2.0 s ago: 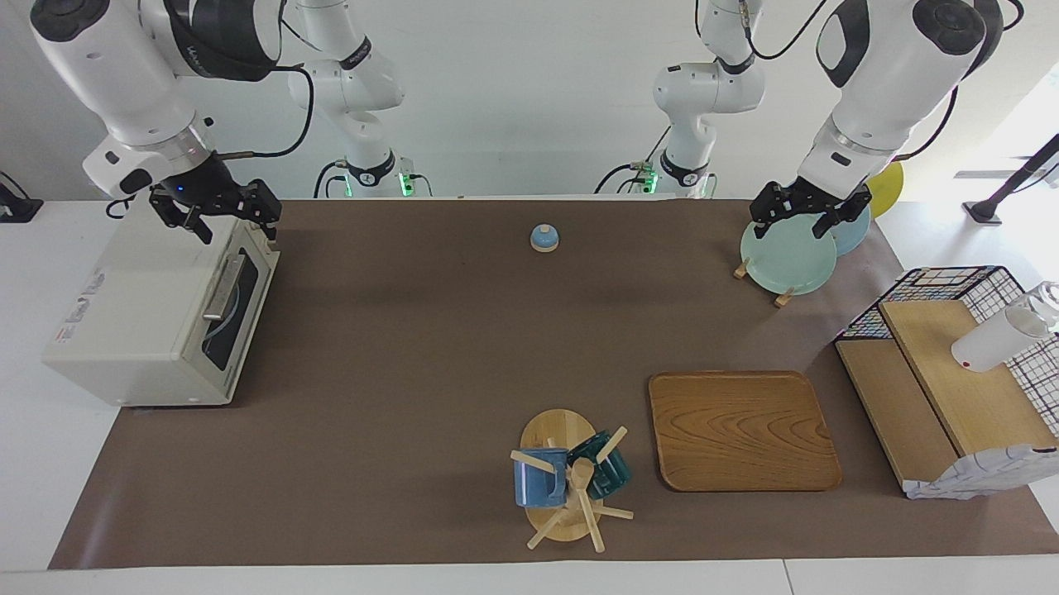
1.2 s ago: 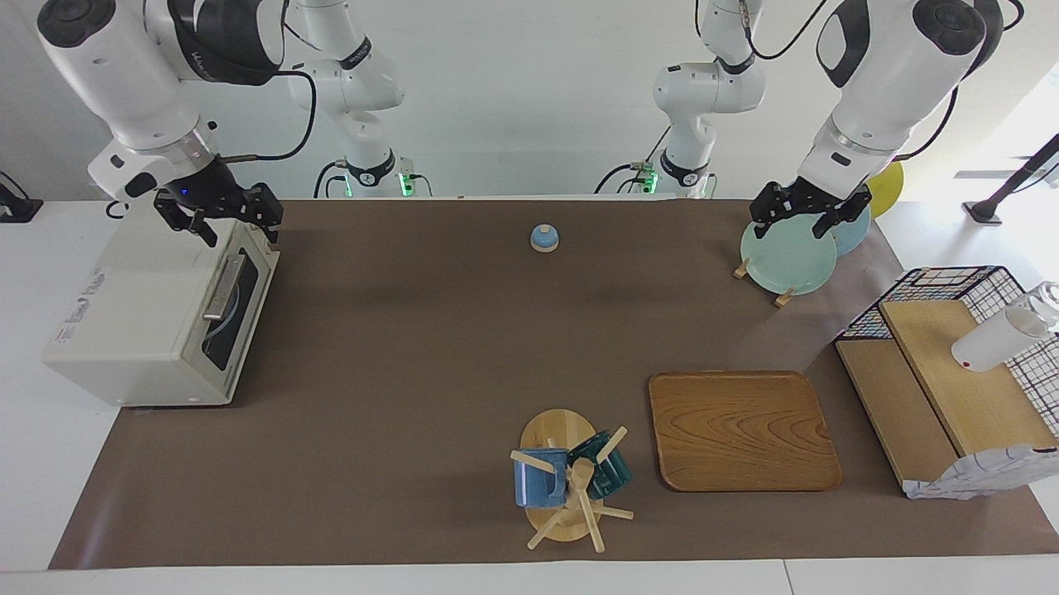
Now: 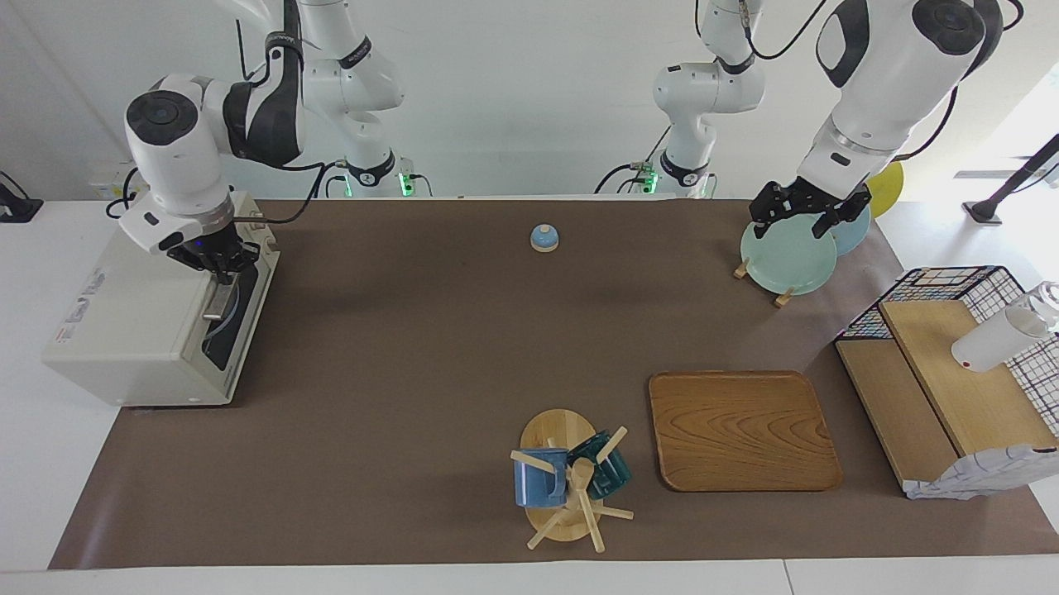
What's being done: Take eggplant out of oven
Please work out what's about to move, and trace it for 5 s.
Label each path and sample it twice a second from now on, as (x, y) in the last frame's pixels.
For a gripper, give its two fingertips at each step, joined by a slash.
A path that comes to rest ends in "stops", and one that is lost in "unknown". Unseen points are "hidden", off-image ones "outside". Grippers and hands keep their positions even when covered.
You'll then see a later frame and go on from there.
toaster oven door: (235, 311) (235, 311) (275, 322) (284, 329) stops
light blue plate: (232, 307) (232, 307) (232, 307) (232, 307) (232, 307) (233, 307) (237, 307) (236, 307) (235, 305) (238, 306) (329, 312)
dark purple eggplant: hidden hidden (228, 306) (234, 307) (240, 307) (242, 307) (242, 307) (240, 307) (235, 307) (235, 308) (321, 311)
robot's right gripper: (225, 280)/(225, 280) (237, 284)/(237, 284) (312, 322)/(312, 322) (331, 339)/(332, 339) (343, 342)/(343, 342) (318, 317)/(335, 317) (281, 298)/(295, 299) (284, 302)/(297, 302) (281, 303)/(293, 303) (283, 301)/(285, 301) (413, 295)/(414, 295)

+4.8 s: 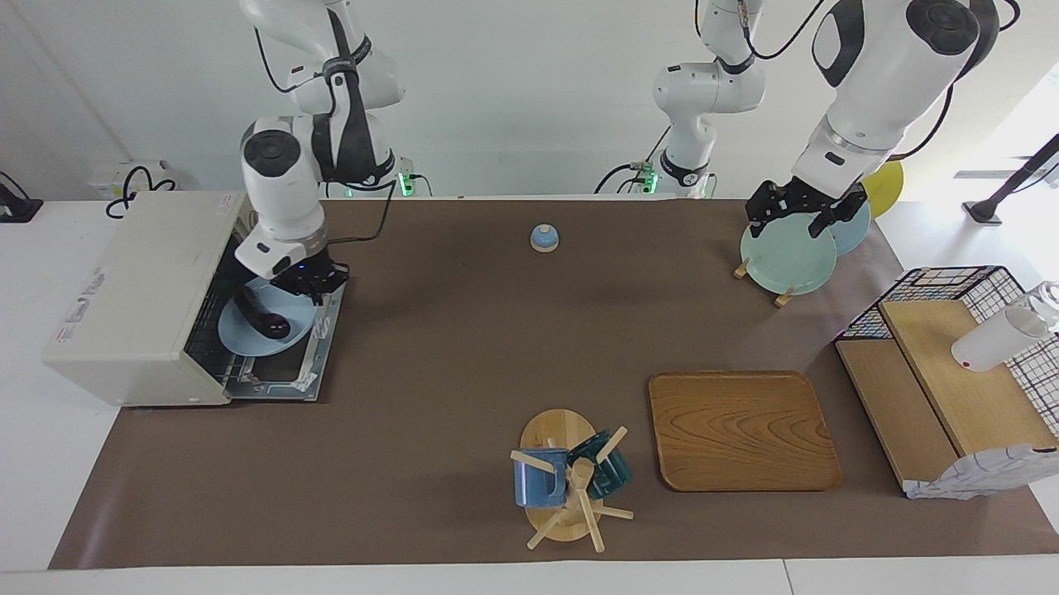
toaster oven door: (288, 334) (288, 334) (288, 334) (288, 334) (288, 334) (288, 334) (288, 334) (282, 329) (252, 313) (236, 310) (235, 311)
light blue plate: (265, 316) (471, 305) (524, 314) stops
dark purple eggplant: (260, 312) (454, 308) (507, 312) (510, 316) (510, 316) (510, 316) (510, 316) (510, 316) (510, 316) (515, 318) (595, 338)
robot's left gripper: (758, 234)/(812, 233) (758, 234)/(813, 233) (764, 237)/(818, 235) (765, 238)/(819, 236) (695, 257)/(747, 257) (566, 292)/(614, 293) (500, 312)/(544, 315) (492, 323)/(535, 326) (496, 326)/(534, 328) (506, 330)/(525, 331) (537, 335)/(557, 335)
robot's right gripper: (352, 300)/(354, 300) (523, 298)/(524, 298) (568, 315)/(570, 315) (536, 316)/(564, 319) (415, 318)/(422, 318) (369, 333)/(369, 332) (348, 336)/(348, 336) (334, 331)/(334, 331) (269, 291)/(270, 291) (238, 258)/(238, 258) (266, 246)/(268, 245)

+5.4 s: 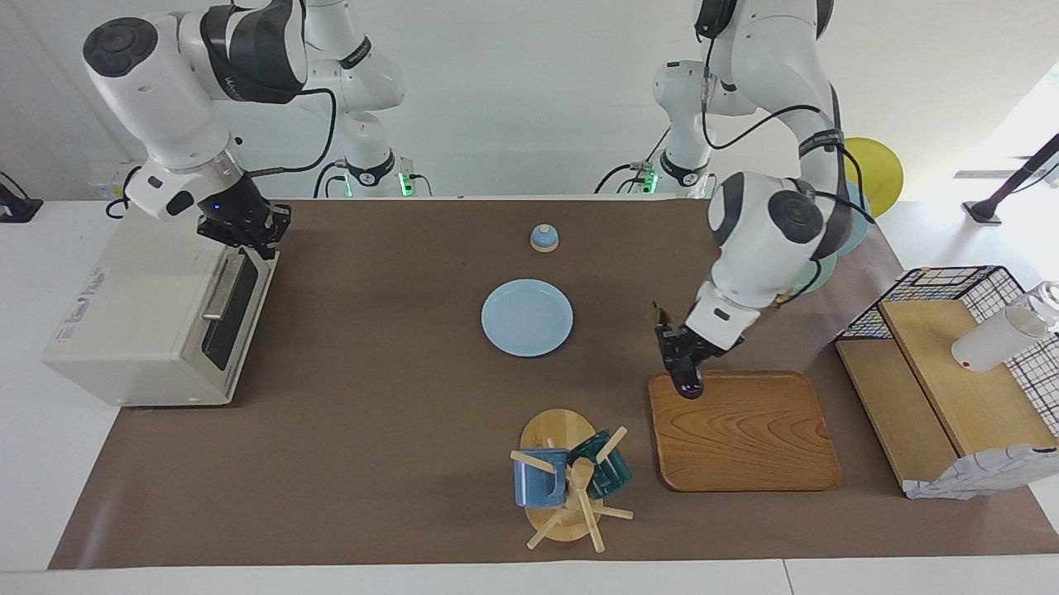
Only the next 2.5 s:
dark purple eggplant: (678, 357) (708, 385) (747, 425) stops
robot's left gripper: (669, 369)/(691, 367) (746, 421)/(767, 419) (742, 432)/(763, 431) (737, 425)/(782, 423) (775, 350)/(828, 347) (782, 239)/(835, 236)
robot's right gripper: (268, 255)/(271, 255) (239, 256)/(285, 251) (211, 250)/(268, 246) (207, 239)/(265, 236) stops

